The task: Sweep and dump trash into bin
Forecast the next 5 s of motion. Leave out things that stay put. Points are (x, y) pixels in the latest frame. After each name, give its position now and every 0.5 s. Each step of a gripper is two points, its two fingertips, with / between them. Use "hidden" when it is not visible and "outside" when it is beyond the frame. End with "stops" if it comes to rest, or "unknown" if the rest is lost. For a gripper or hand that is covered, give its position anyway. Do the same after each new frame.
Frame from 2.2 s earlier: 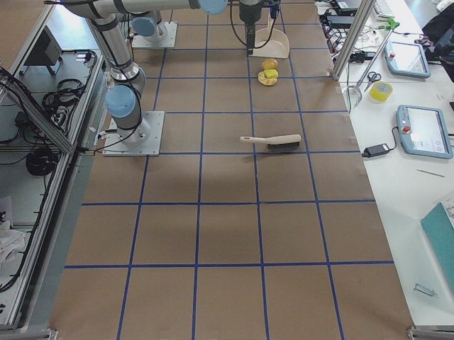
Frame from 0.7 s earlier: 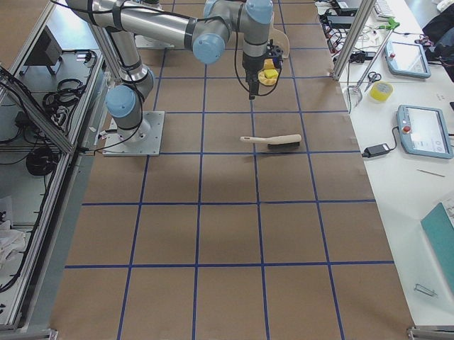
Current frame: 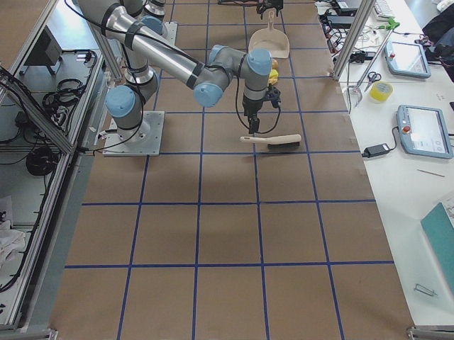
cream hand brush with black bristles: (274, 141) (274, 141) (274, 141) (274, 141) (275, 138) (278, 130) (278, 120) (270, 101) (264, 85) (266, 75) (267, 64)
round orange-brown food item: (270, 64) (270, 64) (270, 64) (270, 64) (270, 64) hidden hidden hidden (270, 63) (270, 57) (270, 52)
yellow sponge piece: (271, 74) (271, 74) (271, 74) (271, 74) (271, 74) hidden hidden hidden (272, 72) (274, 66) (276, 60)
robot's left gripper: (277, 18)/(263, 21) (278, 22)/(265, 23) (274, 25)/(269, 25) (273, 25)/(271, 25) stops
robot's right gripper: (247, 118)/(251, 134) (248, 130)/(253, 146) (247, 133)/(251, 150) (248, 135)/(252, 150) (250, 140)/(251, 147) (253, 138)/(254, 143) (256, 115)/(256, 120) (247, 90)/(247, 94) (238, 76)/(237, 80) (235, 68)/(234, 71) (244, 56)/(242, 59)

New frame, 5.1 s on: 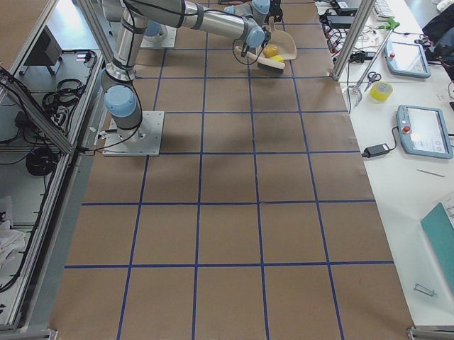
cream hand brush with black bristles: (267, 62) (267, 53) (267, 45) (268, 48) (270, 55) (277, 78) (277, 105) (278, 125) (279, 135) (278, 140) (277, 142)
beige dustpan: (276, 43) (276, 43) (276, 43) (276, 43) (276, 43) (276, 43) (278, 43) (281, 42) (285, 28) (290, 7) hidden
round orange-brown food item: (270, 51) (270, 45) (270, 39) (269, 39) (269, 40) hidden (272, 40) (273, 38) hidden hidden hidden
yellow sponge piece: (277, 59) (278, 51) (279, 45) (278, 45) (278, 45) hidden hidden (283, 43) hidden hidden hidden
golden bread piece: hidden hidden (276, 51) (276, 50) (276, 50) hidden hidden (280, 48) (283, 34) (288, 9) hidden
robot's left gripper: (272, 28)/(270, 28) (272, 28)/(271, 28) (273, 27)/(271, 27) (273, 27)/(271, 27) (273, 27)/(271, 27) (273, 28)/(272, 28) (274, 27)/(272, 28) (274, 28)/(272, 28) (275, 19)/(274, 19) outside outside
robot's right gripper: (244, 54)/(243, 57) (245, 42)/(243, 46) (244, 34)/(242, 38) (246, 35)/(244, 38) (249, 42)/(247, 45) (255, 68)/(254, 72) (253, 99)/(252, 104) (253, 124)/(253, 129) (255, 135)/(255, 140) stops

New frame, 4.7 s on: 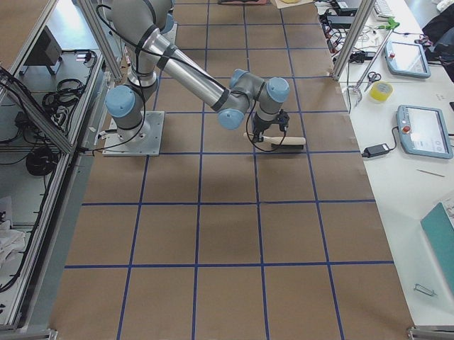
beige dustpan: (292, 0) hidden hidden hidden hidden hidden hidden hidden hidden hidden (289, 13)
robot's right gripper: (254, 138)/(254, 142) (253, 138)/(253, 142) (254, 137)/(254, 145) (256, 127)/(256, 144) (248, 98)/(247, 116) (246, 85)/(246, 102) (246, 74)/(245, 90) (245, 56)/(248, 71) (240, 52)/(244, 65) (238, 50)/(241, 64) (236, 48)/(237, 62)

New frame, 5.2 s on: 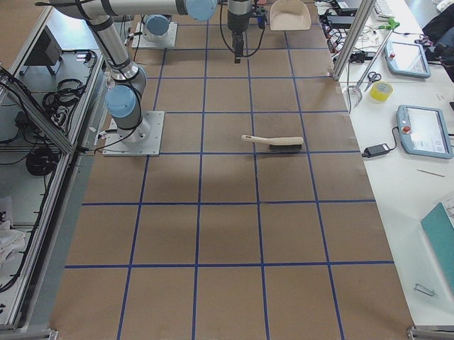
beige dustpan: (289, 13) (285, 24) (280, 35) (275, 40) (273, 42) stops
robot's left gripper: outside (282, 18)/(281, 18) (279, 22)/(278, 22) (274, 25)/(273, 25) (274, 28)/(270, 27) (287, 12)/(272, 12) outside outside outside outside outside/(234, 1)

